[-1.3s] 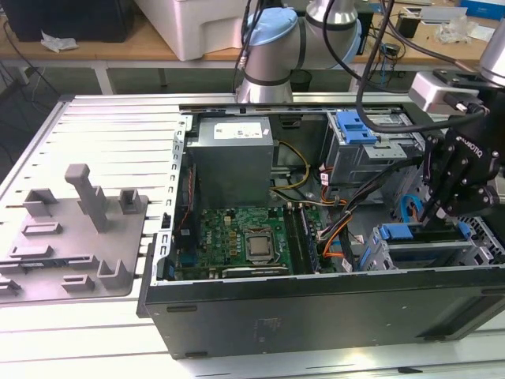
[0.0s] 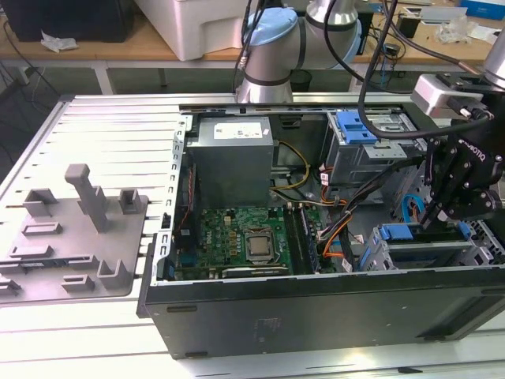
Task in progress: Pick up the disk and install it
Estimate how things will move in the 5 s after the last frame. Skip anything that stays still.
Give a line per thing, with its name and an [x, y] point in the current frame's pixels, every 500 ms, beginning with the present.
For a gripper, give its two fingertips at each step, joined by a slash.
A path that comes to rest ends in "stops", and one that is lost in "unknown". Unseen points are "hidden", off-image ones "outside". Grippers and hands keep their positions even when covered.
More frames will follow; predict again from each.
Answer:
gripper: [431, 223]/[433, 227] [429, 221]/[434, 229] [433, 213]/[438, 222] [439, 200]/[445, 208] [444, 190]/[450, 198] [447, 185]/[453, 193] stops

